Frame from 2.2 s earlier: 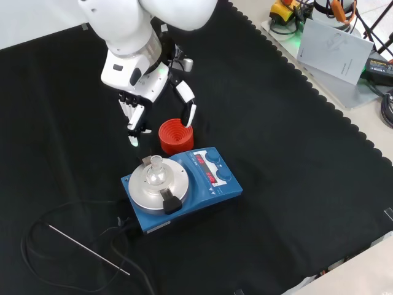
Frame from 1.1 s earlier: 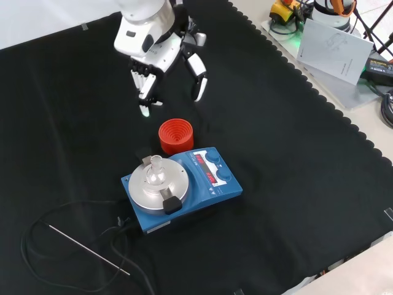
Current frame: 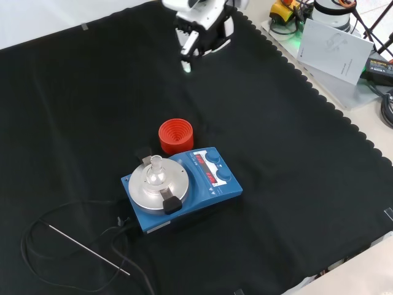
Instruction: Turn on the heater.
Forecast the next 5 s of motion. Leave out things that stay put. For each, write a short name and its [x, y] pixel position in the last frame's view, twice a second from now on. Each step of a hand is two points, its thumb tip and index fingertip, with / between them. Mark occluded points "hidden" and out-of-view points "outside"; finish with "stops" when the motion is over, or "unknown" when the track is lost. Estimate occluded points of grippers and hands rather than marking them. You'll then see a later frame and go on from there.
white five-fingered robot hand: [212, 51]/[188, 71] [234, 47]/[210, 67] [255, 43]/[232, 63] [274, 40]/[253, 60] [289, 42]/[266, 63] [298, 47]/[272, 70] [290, 50]/[265, 73] [292, 51]/[265, 74] [299, 63]/[272, 88] [307, 70]/[281, 97] [309, 80]/[282, 109]

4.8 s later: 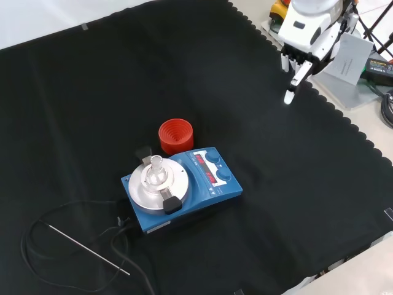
white five-fingered robot hand: [313, 74]/[287, 103] [301, 87]/[274, 117] [284, 93]/[253, 122] [275, 97]/[243, 125] [266, 103]/[234, 131] [262, 107]/[229, 135] [265, 111]/[234, 140] [262, 113]/[230, 142] [258, 115]/[225, 144] [256, 119]/[223, 148] [255, 124]/[222, 153]

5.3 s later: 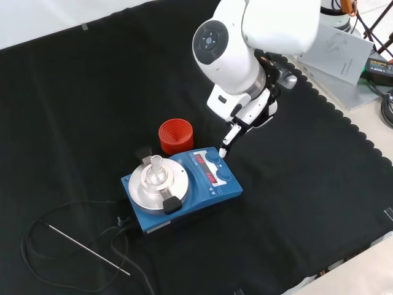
white five-fingered robot hand: [254, 127]/[221, 156] [256, 128]/[223, 157] [261, 127]/[229, 156] [264, 129]/[233, 158] [264, 133]/[233, 162] [265, 132]/[234, 162] [266, 132]/[236, 162] [268, 132]/[238, 163] [270, 134]/[239, 166] [268, 136]/[238, 168] [264, 136]/[234, 167]

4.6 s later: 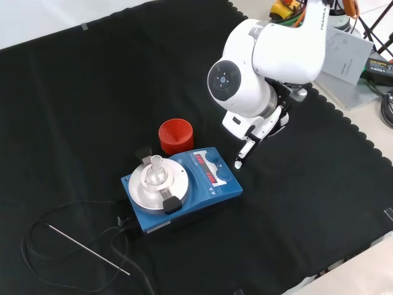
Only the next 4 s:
white five-fingered robot hand: [267, 136]/[237, 168] [263, 136]/[233, 167] [263, 137]/[233, 169] [261, 138]/[231, 170] [260, 139]/[230, 171] [257, 142]/[227, 175] [255, 144]/[225, 177] [257, 135]/[227, 168] [257, 111]/[226, 144]

